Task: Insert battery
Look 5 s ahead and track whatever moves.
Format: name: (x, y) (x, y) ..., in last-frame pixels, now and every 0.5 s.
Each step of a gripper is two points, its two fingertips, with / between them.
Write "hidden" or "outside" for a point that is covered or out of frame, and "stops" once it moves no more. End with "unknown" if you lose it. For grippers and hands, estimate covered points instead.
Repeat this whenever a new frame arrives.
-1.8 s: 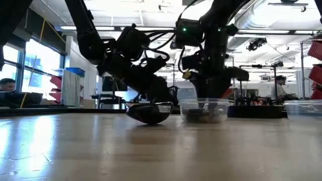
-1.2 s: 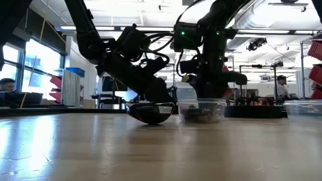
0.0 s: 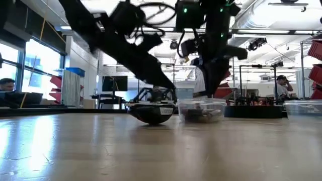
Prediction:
black computer mouse: (152, 113) (152, 113) (152, 113) (155, 112) (159, 112) stops
black and copper battery: (202, 94) (196, 91) (194, 90) (193, 90) (191, 90) (190, 89) (167, 76) (151, 78) (153, 85) (155, 87) (155, 88)
left gripper: (175, 88)/(173, 87) (143, 83)/(142, 82) (138, 105)/(136, 103) (134, 112)/(133, 110) (129, 119)/(130, 116) (128, 121)/(129, 118) (119, 119)/(122, 116) (132, 110)/(132, 107) (132, 122)/(133, 118) stops
right gripper: (207, 96)/(210, 97) (204, 92)/(207, 93) (201, 92)/(204, 93) (200, 92)/(202, 93) (198, 91)/(201, 92) (197, 90)/(199, 92) (174, 79)/(177, 80) (155, 81)/(159, 83) (154, 87)/(158, 90) (155, 90)/(159, 93) (155, 91)/(160, 94)

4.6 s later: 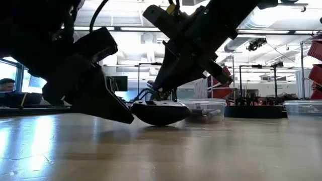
black and copper battery: (155, 87) (155, 89) (158, 94) (154, 94) (152, 92) (151, 92) (149, 95) (149, 97) (149, 97) (151, 99) (148, 101)
left gripper: (131, 123)/(133, 118) (133, 122)/(135, 117) (138, 118)/(140, 114) (139, 118)/(141, 113) (139, 118)/(141, 113) (144, 110)/(145, 107) (146, 108)/(147, 105) (145, 108)/(146, 105) (145, 109)/(146, 106) (145, 109)/(146, 106) (147, 114)/(144, 110)
right gripper: (155, 90)/(159, 93) (156, 92)/(160, 95) (161, 98)/(165, 100) (159, 98)/(163, 100) (156, 98)/(160, 100) (155, 99)/(158, 101) (153, 100)/(157, 102) (152, 100)/(156, 103) (148, 97)/(152, 99) (147, 94)/(152, 97) (155, 95)/(159, 97)

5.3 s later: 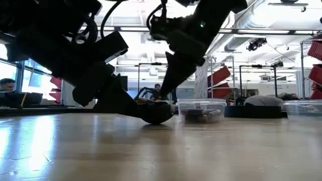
black and copper battery: (146, 102) (148, 103) (151, 104) (152, 104) (152, 105) (153, 105) (153, 105) hidden hidden hidden hidden
clear plastic tub of batteries: (202, 111) (202, 111) (202, 111) (202, 111) (202, 111) (202, 111) (201, 111) (197, 111) (193, 111) stops
left gripper: (148, 118)/(142, 112) (140, 118)/(136, 113) (131, 118)/(131, 114) (125, 119)/(126, 116) (127, 118)/(128, 115) (130, 116)/(131, 113) (130, 116)/(132, 113) (130, 108)/(132, 105) (129, 100)/(131, 97) (130, 96)/(132, 93) (131, 96)/(133, 93)
right gripper: (159, 95)/(163, 97) (160, 96)/(167, 98) (161, 96)/(171, 99) (162, 97)/(173, 100) (160, 99)/(166, 101) (163, 102)/(166, 104) (165, 108)/(169, 114) (166, 108)/(171, 115) (167, 109)/(173, 117) (166, 107)/(170, 114) (162, 105)/(165, 109)

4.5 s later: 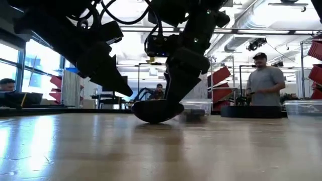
black computer mouse: (157, 111) (156, 111) (153, 111) (152, 112) stops
left gripper: (130, 96)/(132, 93) (131, 96)/(133, 93) (131, 96)/(133, 93) (134, 93)/(136, 90) (135, 92)/(137, 89) (135, 92)/(137, 89) (136, 92)/(137, 89) stops
right gripper: (166, 107)/(170, 114) (162, 105)/(165, 109) (162, 108)/(165, 114) (162, 115)/(165, 122) (162, 117)/(163, 124) (162, 117)/(163, 124) (162, 118)/(164, 125) (162, 118)/(164, 125) (160, 117)/(162, 124) stops

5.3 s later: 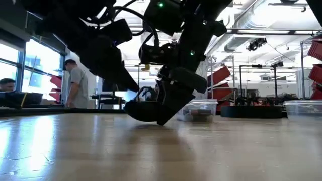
left gripper: (137, 92)/(139, 89) (140, 96)/(141, 93) (139, 95)/(141, 93) (140, 100)/(142, 97) (141, 102)/(143, 99) (141, 101)/(143, 98) (142, 100)/(144, 97) (142, 100)/(144, 97) (140, 103)/(142, 101) (139, 106)/(141, 103) (133, 87)/(135, 85)

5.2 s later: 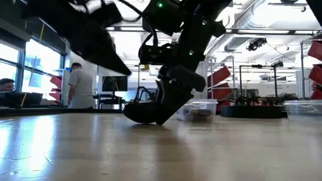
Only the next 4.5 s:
black computer mouse: (149, 111) (142, 102) (134, 90) (131, 83) (128, 68) (126, 63) (126, 66) (126, 72) (125, 79) (121, 89)
left gripper: (129, 75)/(131, 73) (116, 99)/(123, 86) (122, 97)/(127, 81) (121, 94)/(126, 75) (121, 84)/(124, 60) (123, 78)/(125, 55) (126, 77)/(127, 59) (127, 81)/(130, 66) (128, 86)/(132, 74) (124, 98)/(131, 85)
right gripper: (157, 117)/(159, 124) (154, 103)/(157, 109) (145, 90)/(146, 95) (140, 82)/(140, 87) (132, 66)/(130, 72) (128, 60)/(124, 67) (131, 55)/(127, 64) (137, 49)/(135, 61) (139, 48)/(139, 61) (126, 66)/(128, 72)

